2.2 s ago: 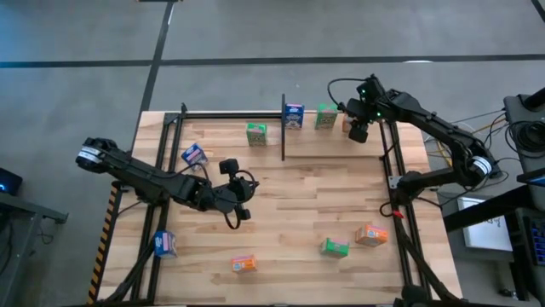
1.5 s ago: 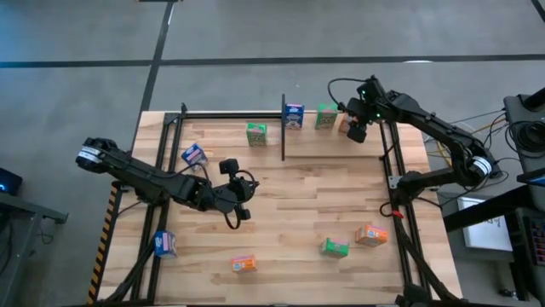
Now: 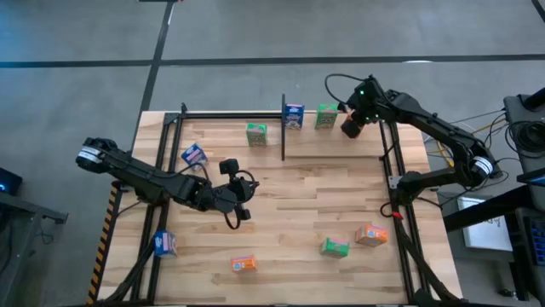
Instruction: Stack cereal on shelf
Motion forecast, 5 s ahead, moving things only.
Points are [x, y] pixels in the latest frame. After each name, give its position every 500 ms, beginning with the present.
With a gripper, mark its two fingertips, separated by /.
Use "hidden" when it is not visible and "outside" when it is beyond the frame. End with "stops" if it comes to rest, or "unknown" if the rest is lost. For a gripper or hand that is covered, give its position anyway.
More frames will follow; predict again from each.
robot's right gripper: [353, 116]/[353, 116] [358, 121]/[359, 121] [363, 124]/[363, 124] [365, 120]/[365, 120] [359, 135]/[359, 135] [354, 128]/[355, 128] [354, 123]/[354, 123] [357, 125]/[358, 125] [356, 123]/[356, 123] stops

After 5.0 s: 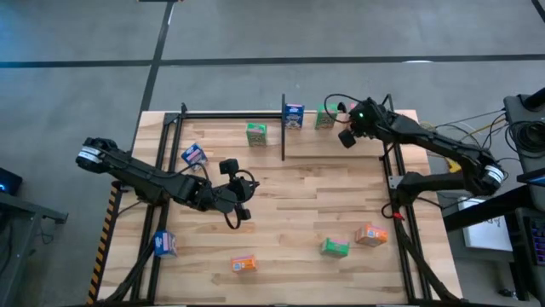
robot's left gripper: [259, 183]/[259, 183] [263, 182]/[263, 182] [265, 177]/[266, 178] [261, 142]/[265, 153] [256, 123]/[260, 138] [257, 124]/[260, 137] [258, 122]/[260, 134] [257, 118]/[260, 132] [258, 125]/[260, 138] [259, 129]/[260, 139] [259, 132]/[260, 139]
robot's right gripper: [352, 123]/[352, 123] [336, 140]/[336, 139] [333, 157]/[333, 157] stops

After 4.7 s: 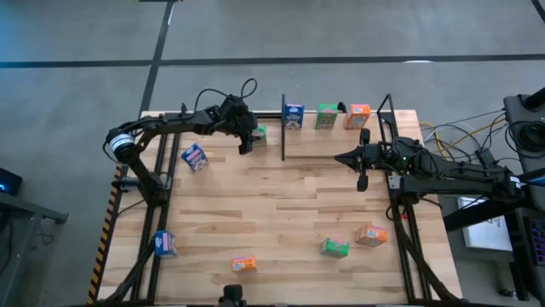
green cereal box: [256, 136] [255, 139] [270, 146] [285, 153] [303, 148] [321, 142] stops
robot's left gripper: [259, 130]/[260, 138] [258, 134]/[259, 141] [267, 143]/[267, 151] [283, 144]/[284, 152] [307, 137]/[308, 145] [322, 133]/[324, 141] [325, 133]/[326, 140] [324, 131]/[325, 139] [322, 127]/[324, 138] [321, 129]/[323, 140] [323, 139]/[324, 151]
robot's right gripper: [335, 157]/[335, 157] [335, 160]/[335, 159] [334, 161]/[334, 161] [340, 165]/[340, 164] [350, 174]/[350, 173] [351, 176]/[351, 175] [351, 176]/[351, 175] [351, 175]/[351, 175] [351, 175]/[351, 175] [351, 175]/[351, 175] [347, 163]/[347, 163]

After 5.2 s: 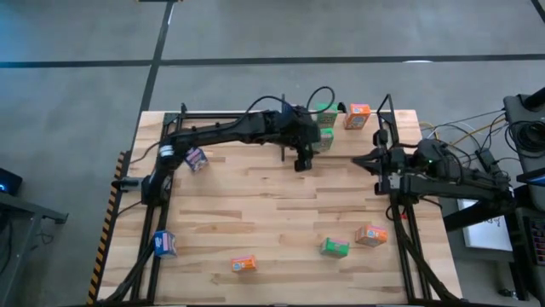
robot's left gripper: [318, 140]/[319, 152] [298, 159]/[299, 171] [270, 160]/[271, 173] [260, 158]/[261, 170] stops
robot's right gripper: [343, 162]/[343, 162] [330, 159]/[330, 158] [327, 152]/[327, 151] [327, 131]/[327, 130] [323, 134]/[324, 129] [321, 143]/[321, 127] [319, 144]/[320, 131] [320, 139]/[321, 130] [325, 133]/[326, 125] stops

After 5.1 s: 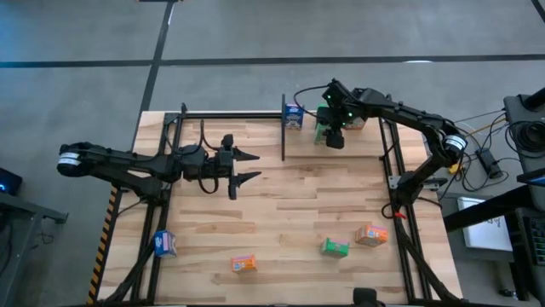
blue cereal box: [195, 157] [195, 157] [195, 157] [195, 157] [195, 157] [195, 157] [195, 157] [196, 157] [196, 157] [198, 155] [212, 147]
robot's left gripper: [260, 158]/[261, 171] [260, 158]/[261, 171] [249, 143]/[255, 154] [235, 140]/[243, 147] [203, 142]/[212, 148] [190, 146]/[199, 153] [185, 148]/[196, 157] [189, 150]/[198, 159] [189, 151]/[198, 159] [191, 152]/[196, 158] [204, 145]/[209, 150]
robot's right gripper: [323, 135]/[324, 125] [321, 127]/[323, 116] [322, 135]/[324, 125] [319, 162]/[319, 153] [316, 175]/[315, 166] [316, 177]/[315, 168] [316, 177]/[314, 168] [316, 177]/[314, 168] [316, 177]/[314, 168] [316, 177]/[315, 168] [320, 178]/[319, 170]

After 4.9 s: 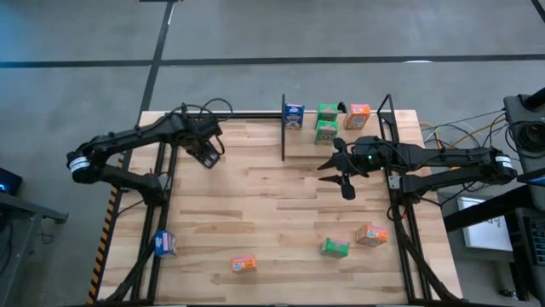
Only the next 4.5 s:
blue cereal box: [203, 148] [247, 139] [282, 134] [299, 137] stops
robot's left gripper: [200, 149]/[205, 154] [237, 135]/[241, 142] [268, 125]/[272, 133] [292, 129]/[294, 138] [297, 135]/[299, 143] [296, 133]/[298, 140] [297, 132]/[298, 140] [297, 129]/[299, 142] [293, 132]/[295, 145] [287, 149]/[288, 163]
robot's right gripper: [319, 178]/[318, 170] [327, 178]/[326, 170] [335, 182]/[333, 173] [337, 183]/[334, 174] [337, 184]/[335, 175] [337, 184]/[335, 175] [337, 184]/[335, 175] [337, 184]/[334, 175] [329, 170]/[329, 164] [320, 160]/[320, 160]

